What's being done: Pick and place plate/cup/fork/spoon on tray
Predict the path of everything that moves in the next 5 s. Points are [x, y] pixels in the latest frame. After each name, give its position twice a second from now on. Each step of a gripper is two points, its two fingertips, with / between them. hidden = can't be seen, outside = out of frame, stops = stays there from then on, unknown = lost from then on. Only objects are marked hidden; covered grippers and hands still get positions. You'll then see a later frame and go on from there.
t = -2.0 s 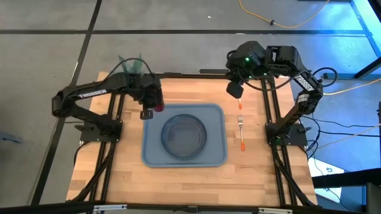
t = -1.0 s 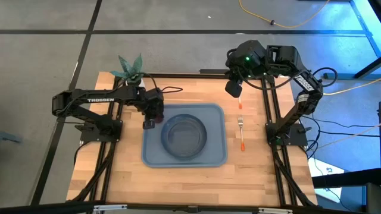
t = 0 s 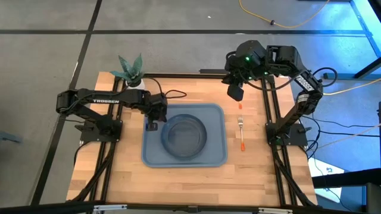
robot's left gripper: [158, 119]/[158, 119] [158, 118]/[158, 120] [158, 114]/[158, 116] [158, 113]/[158, 115] [156, 100]/[157, 102] [158, 91]/[158, 93] [159, 90]/[160, 92] [160, 91]/[160, 93] stops
robot's right gripper: [222, 82]/[223, 80] [222, 82]/[223, 80] [222, 82]/[223, 80] [222, 82]/[223, 80] [229, 87]/[230, 85] [240, 99]/[241, 98] [240, 109]/[240, 107] [239, 114]/[240, 113] [241, 113]/[241, 111] [241, 116]/[241, 114] [239, 104]/[239, 104]

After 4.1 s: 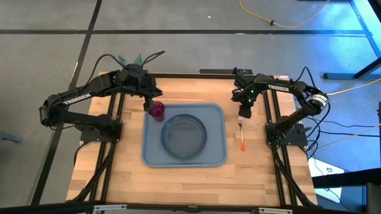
robot's right gripper: [241, 113]/[241, 112] [240, 115]/[241, 114] [240, 104]/[240, 104] [245, 112]/[245, 112] [245, 120]/[245, 120] [243, 120]/[243, 120] [242, 122]/[245, 121] [238, 130]/[240, 130] [242, 130]/[244, 129] [238, 131]/[241, 131] [241, 129]/[243, 129]

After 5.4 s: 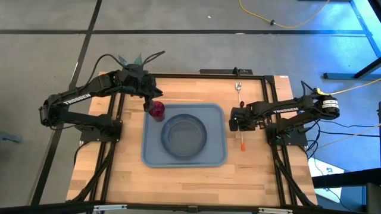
fork with orange handle: [242, 133] [239, 133] [238, 133] [238, 133] [238, 133] [238, 133] [230, 130] [223, 127] [218, 129] [214, 131] [211, 132]
robot's right gripper: [242, 130]/[244, 130] [239, 131]/[241, 131] [235, 129]/[237, 129] [235, 129]/[238, 129] [235, 130]/[238, 130] [237, 129]/[237, 129] [232, 125]/[233, 125] [222, 123]/[222, 123] [213, 126]/[213, 126] [210, 127]/[210, 127] [209, 126]/[209, 126]

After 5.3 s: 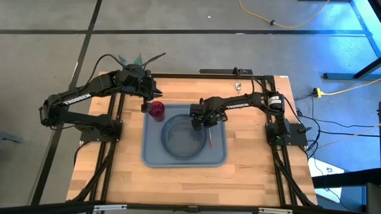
robot's right gripper: [208, 127]/[208, 127] [207, 129]/[209, 128] [206, 128]/[208, 128] [217, 127]/[219, 126] [216, 136]/[216, 136] [212, 143]/[212, 143] [215, 143]/[215, 143] [214, 144]/[214, 144] [213, 147]/[213, 147] stops

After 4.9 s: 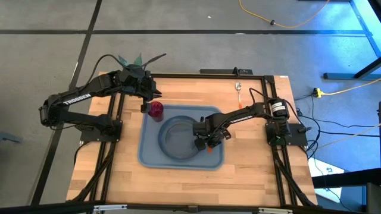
robot's left gripper: [161, 94]/[161, 96] [161, 94]/[161, 96] [161, 94]/[161, 96] [161, 94]/[161, 96] [161, 94]/[161, 96] [161, 94]/[161, 96] [161, 94]/[161, 96] [161, 94]/[161, 96] [161, 93]/[161, 95] [163, 86]/[163, 88] [162, 85]/[163, 86]
robot's right gripper: [212, 147]/[212, 147] [213, 150]/[213, 150] [213, 151]/[213, 151] [213, 153]/[213, 153] [212, 152]/[212, 152] [212, 152]/[212, 152] [214, 149]/[214, 149] [221, 126]/[221, 126] [229, 103]/[229, 103] [234, 93]/[236, 92] [237, 91]/[241, 90]

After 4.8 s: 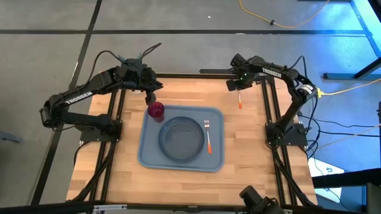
spoon with orange handle: [239, 95] [239, 95] [239, 95] [239, 95] [239, 95] [239, 96] [235, 103] [225, 120] [221, 127] [218, 130] [216, 132]
robot's left gripper: [162, 85]/[163, 87] [163, 84]/[163, 86] [163, 84]/[163, 86] [163, 84]/[163, 86] [163, 84]/[163, 86] [163, 84]/[163, 86] [163, 85]/[163, 87] [164, 95]/[163, 97] stops
robot's right gripper: [238, 90]/[242, 89] [236, 93]/[239, 92] [238, 92]/[241, 91] [237, 94]/[240, 93] [237, 94]/[238, 94] [237, 93]/[237, 93] [235, 98]/[235, 98] [225, 117]/[225, 117] [218, 124]/[218, 124] [216, 127]/[216, 127] [216, 128]/[216, 128]

